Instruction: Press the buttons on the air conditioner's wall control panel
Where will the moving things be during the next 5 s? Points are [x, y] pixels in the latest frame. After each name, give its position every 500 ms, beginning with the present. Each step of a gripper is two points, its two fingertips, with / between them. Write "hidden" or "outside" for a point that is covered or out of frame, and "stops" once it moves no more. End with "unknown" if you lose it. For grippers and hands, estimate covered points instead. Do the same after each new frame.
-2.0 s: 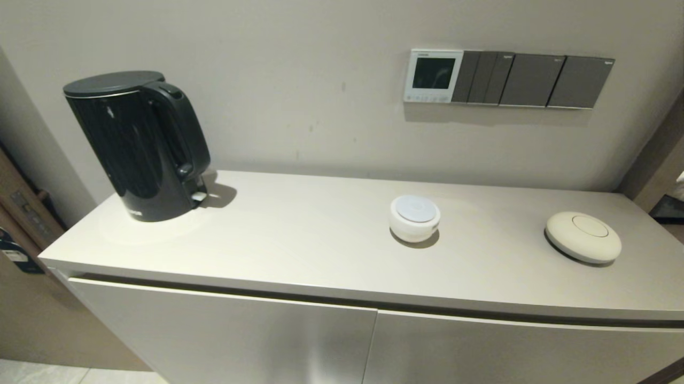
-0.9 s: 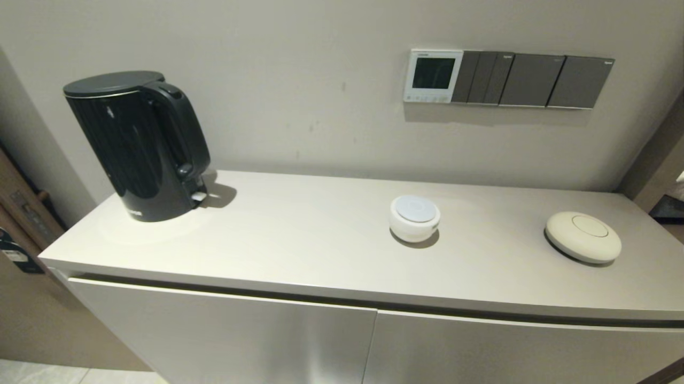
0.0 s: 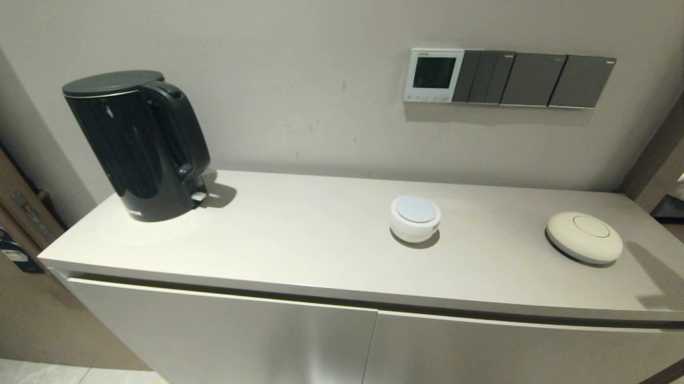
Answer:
robot's right gripper: outside [543, 21]/[546, 22] [464, 65]/[466, 66] [447, 87]/[449, 88] [449, 98]/[451, 98] [445, 98]/[447, 98] [446, 97]/[448, 97] [437, 93]/[438, 93] [425, 89]/[427, 89] [417, 94]/[419, 95] [413, 98]/[415, 99]

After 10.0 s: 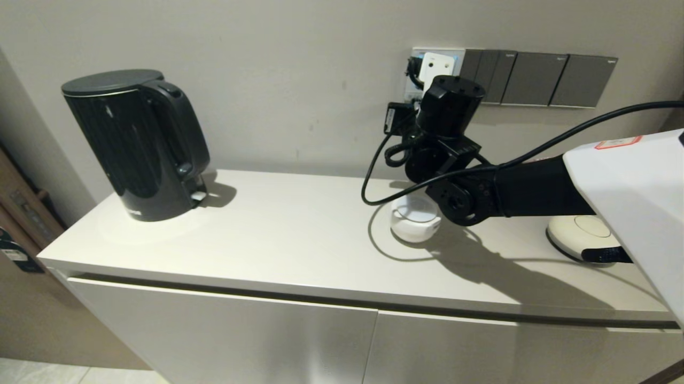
robot's right gripper: [414, 97]/[416, 98] [414, 98]/[416, 98] [414, 101]/[416, 101] [414, 100]/[416, 100] [417, 103]/[419, 103] [448, 96]/[450, 97] [584, 104]/[587, 104] [668, 197]/[671, 198] outside outside outside

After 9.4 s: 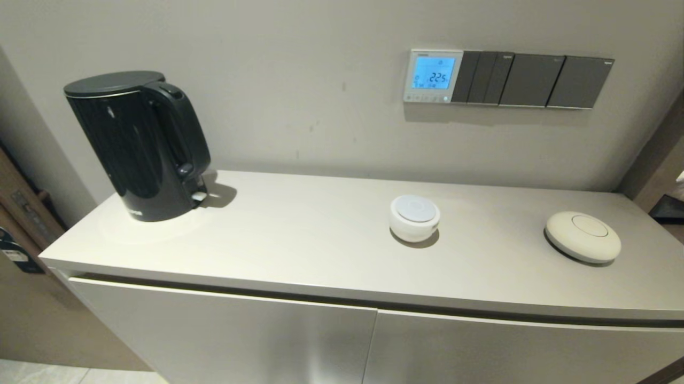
robot's right gripper: outside outside outside outside [592, 54]/[595, 54] [496, 70]/[498, 71] [463, 89]/[465, 90] [452, 98]/[454, 98] stops

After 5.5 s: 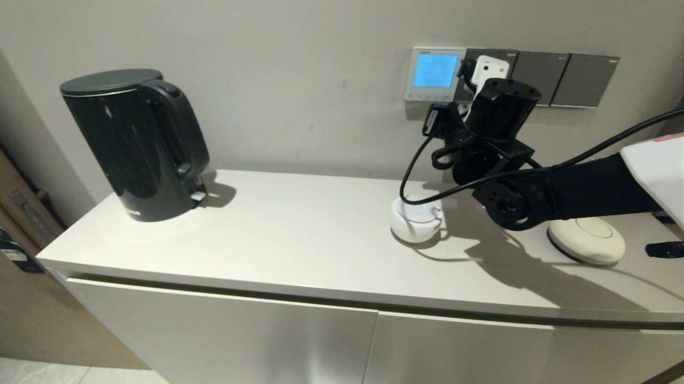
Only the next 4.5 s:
robot's right gripper: [451, 101]/[453, 101] [460, 97]/[462, 97] [509, 95]/[511, 96] [646, 105]/[649, 106] outside outside outside outside outside outside

